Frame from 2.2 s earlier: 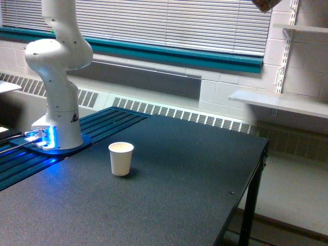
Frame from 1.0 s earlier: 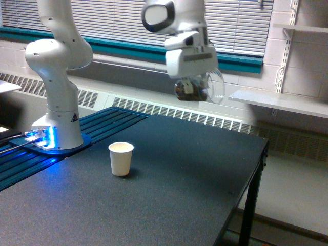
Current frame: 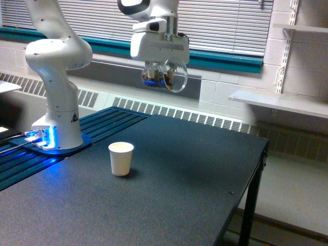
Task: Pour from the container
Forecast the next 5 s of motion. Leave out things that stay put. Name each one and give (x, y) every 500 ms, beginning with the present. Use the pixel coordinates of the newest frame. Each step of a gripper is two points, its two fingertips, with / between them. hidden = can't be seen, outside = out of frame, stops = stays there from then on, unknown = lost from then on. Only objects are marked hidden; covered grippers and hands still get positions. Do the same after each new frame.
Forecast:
clear plastic cup: (165, 75) (156, 65) (149, 62) (140, 64) (134, 68) (128, 72) (124, 73) (119, 72) (114, 72) (111, 74) (113, 76)
brown almonds: (159, 78) (152, 70) (145, 67) (136, 69) (131, 72) (127, 75) (122, 76) (118, 76) (112, 76) (109, 78) (113, 83)
gripper: (161, 79)/(163, 79) (152, 69)/(154, 70) (145, 65)/(147, 66) (136, 67)/(138, 68) (129, 70)/(131, 71) (124, 73)/(127, 73) (121, 74)/(123, 74) (116, 73)/(118, 74) (110, 72)/(112, 73) (107, 74)/(110, 75) (109, 76)/(111, 77)

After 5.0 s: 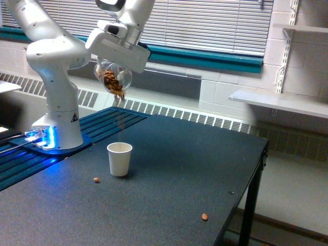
brown almonds: (113, 83) (117, 83) (117, 83) (112, 79) (108, 77) (107, 76) (108, 78) (109, 80) (109, 83) stops

